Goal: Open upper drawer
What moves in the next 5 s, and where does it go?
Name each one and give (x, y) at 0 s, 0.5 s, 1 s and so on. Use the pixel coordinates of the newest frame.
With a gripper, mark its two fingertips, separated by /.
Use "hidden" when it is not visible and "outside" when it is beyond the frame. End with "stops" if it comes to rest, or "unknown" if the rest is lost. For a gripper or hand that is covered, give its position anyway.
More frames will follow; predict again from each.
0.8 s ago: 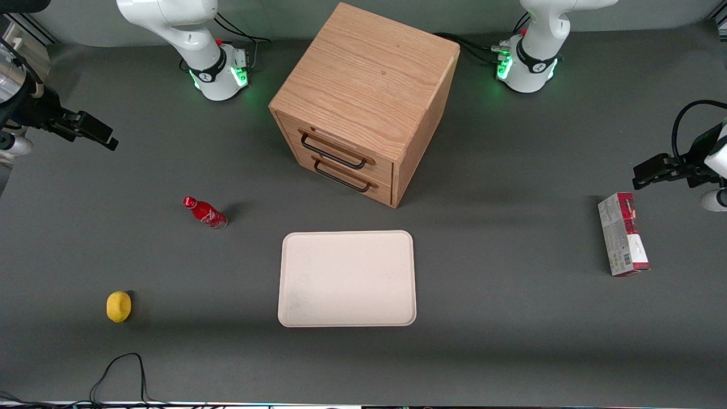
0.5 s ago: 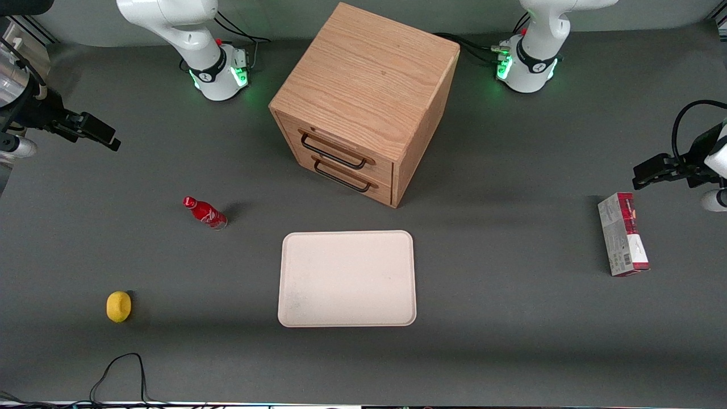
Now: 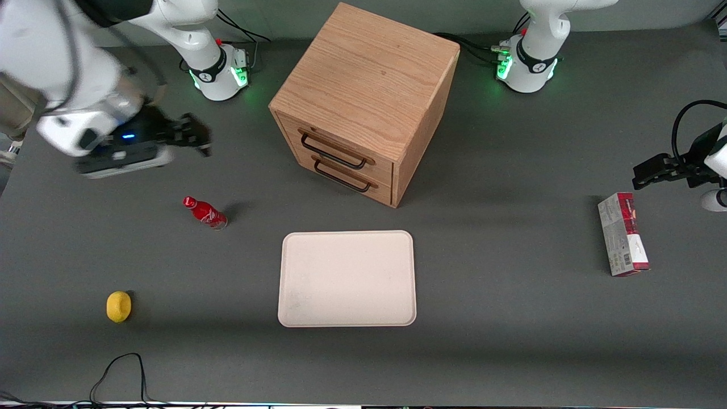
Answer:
wooden upper drawer with black handle: (356, 116) (356, 116) (356, 116) (356, 116) (356, 116) (356, 116) (351, 123) (344, 136) (332, 157) (320, 179) (314, 189)
gripper: (163, 163)/(207, 153) (251, 153)/(282, 119) (288, 157)/(310, 122) (305, 174)/(326, 142) (313, 179)/(333, 148) (310, 185)/(330, 155) (312, 191)/(331, 161) (305, 218)/(326, 189) (285, 248)/(308, 220) (259, 259)/(282, 229) (249, 265)/(273, 234)

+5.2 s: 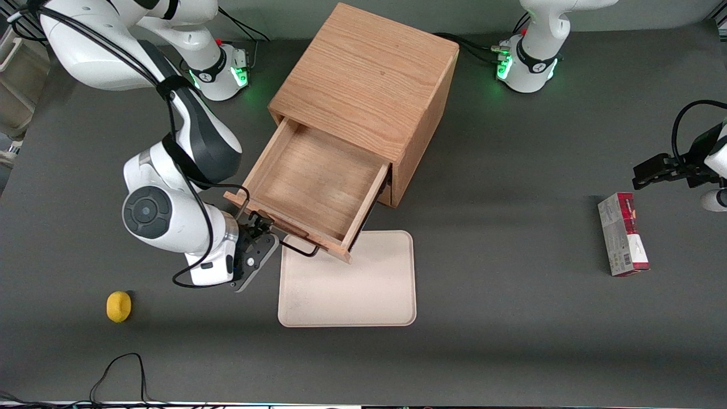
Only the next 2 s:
gripper: (246, 265)/(270, 235) (178, 240)/(214, 217) (111, 170)/(152, 163) (91, 130)/(127, 137) (79, 135)/(116, 144)

